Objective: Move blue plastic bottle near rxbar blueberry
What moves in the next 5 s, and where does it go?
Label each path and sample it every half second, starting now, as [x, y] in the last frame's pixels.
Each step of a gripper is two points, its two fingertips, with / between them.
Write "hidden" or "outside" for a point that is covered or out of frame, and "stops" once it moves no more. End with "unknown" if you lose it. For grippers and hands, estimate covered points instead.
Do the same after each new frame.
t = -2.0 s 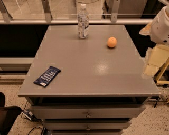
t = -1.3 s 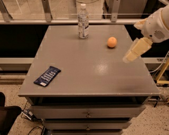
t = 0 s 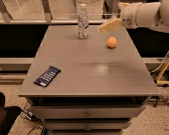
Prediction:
robot gripper: [98, 30]/[119, 5] [95, 28]/[116, 6] [91, 25]/[112, 8] [87, 25]/[107, 8] [83, 23]/[104, 9] [79, 23]/[100, 10] [76, 22]/[95, 11] [75, 21]/[91, 11] [75, 19]/[87, 13] [75, 18]/[85, 13] [76, 17]/[86, 13]

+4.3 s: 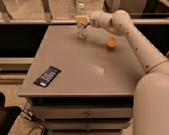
clear plastic bottle with white cap: [82, 22] [82, 22] [83, 21] [86, 19] [84, 23] [80, 31] [76, 38] [76, 44] [75, 50] [71, 52] [70, 53]
robot gripper: [76, 18]/[85, 13] [75, 18]/[85, 13] [77, 17]/[87, 12] [80, 15]/[90, 9] [77, 19]/[88, 13] [72, 27]/[84, 20] [66, 35]/[79, 26] [66, 41]/[79, 32] [65, 46]/[79, 38] [61, 48]/[75, 39] [59, 49]/[74, 40]

